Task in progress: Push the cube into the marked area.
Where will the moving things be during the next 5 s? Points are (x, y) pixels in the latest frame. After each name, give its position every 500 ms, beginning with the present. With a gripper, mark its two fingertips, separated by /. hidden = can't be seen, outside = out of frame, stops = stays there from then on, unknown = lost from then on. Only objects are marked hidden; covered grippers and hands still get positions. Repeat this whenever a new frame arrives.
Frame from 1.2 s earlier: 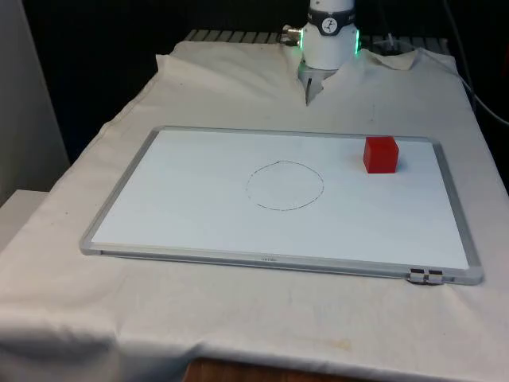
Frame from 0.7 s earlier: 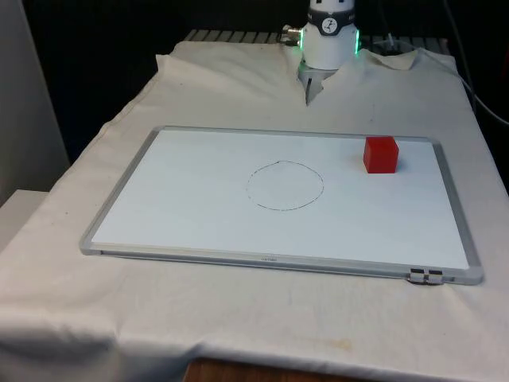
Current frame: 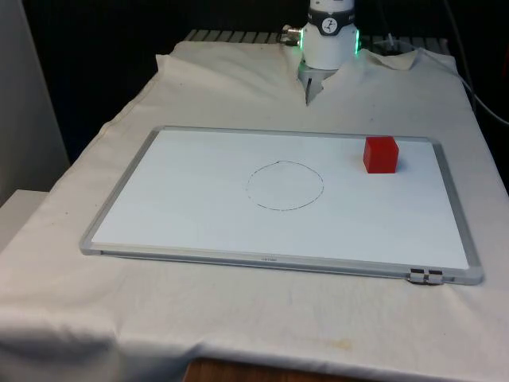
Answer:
black robot gripper: outside outside (388, 19)/(393, 19) (404, 46)/(408, 46) (417, 77)/(422, 78) (420, 103)/(425, 103) (421, 121)/(426, 121) (423, 133)/(427, 133) (421, 143)/(426, 143) (415, 148)/(420, 148) (410, 153)/(414, 153)

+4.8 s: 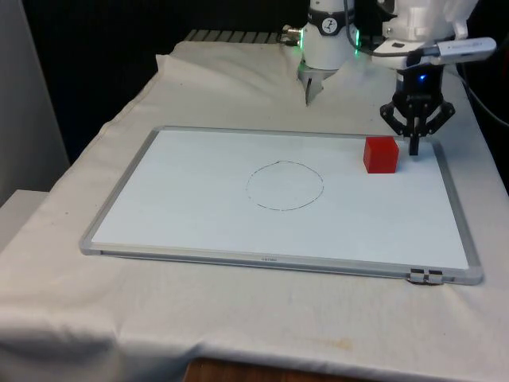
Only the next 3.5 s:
red cube: (381, 154) (381, 154) (372, 155) (361, 155) (349, 157) (328, 162) (306, 170) (296, 174)
black robot gripper: (411, 154)/(416, 154) (407, 152)/(412, 152) (396, 154)/(400, 154) (382, 157)/(387, 157) (367, 159)/(372, 159) (345, 165)/(350, 165) (324, 174)/(329, 174) (316, 177)/(321, 177)

